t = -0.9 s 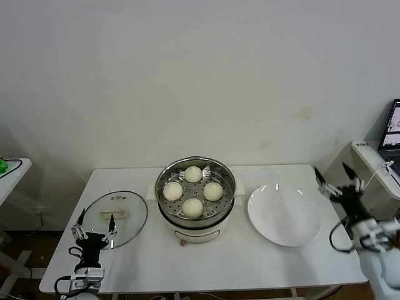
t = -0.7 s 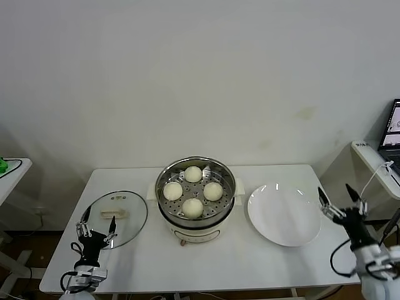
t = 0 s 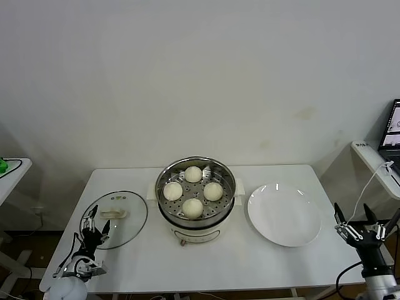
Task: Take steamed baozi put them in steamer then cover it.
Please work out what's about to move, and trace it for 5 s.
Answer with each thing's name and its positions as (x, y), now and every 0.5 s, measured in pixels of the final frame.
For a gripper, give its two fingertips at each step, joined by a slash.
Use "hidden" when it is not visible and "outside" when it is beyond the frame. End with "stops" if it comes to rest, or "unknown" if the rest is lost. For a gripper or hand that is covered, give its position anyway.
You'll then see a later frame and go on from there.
glass lid with white handle: (114, 219) (114, 219) (114, 219) (114, 219) (114, 219) (114, 218) (104, 209) (98, 192) (120, 184) (154, 185) (172, 186)
robot's left gripper: (98, 207)/(110, 222) (101, 202)/(111, 217) (105, 198)/(114, 213) (105, 195)/(113, 209) (109, 197)/(114, 206) (113, 201)/(113, 203) (105, 195)/(105, 197) (93, 174)/(94, 175) (111, 161)/(112, 163) (148, 164)/(149, 166) (176, 162)/(176, 163)
robot's right gripper: (368, 206)/(341, 204) (372, 208)/(345, 205) (375, 209)/(348, 205) (376, 209)/(349, 206) (375, 210)/(349, 206) (376, 209)/(351, 205) (377, 209)/(350, 205) (361, 221)/(333, 221) (343, 226)/(316, 230) (335, 227)/(308, 231) (334, 229)/(307, 233)

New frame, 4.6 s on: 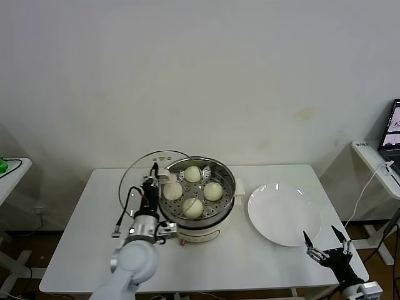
glass lid with white handle: (161, 186) (175, 186) (190, 186) (196, 186) stops
robot's left gripper: (155, 165)/(156, 166) (180, 160)/(180, 162) (196, 162)/(196, 164) (197, 165)/(197, 167) (199, 168)/(199, 169) (200, 167)/(201, 172) (193, 161)/(195, 177) (183, 165)/(186, 184) (164, 166)/(173, 185) (131, 184)/(157, 198) (96, 210)/(127, 213)

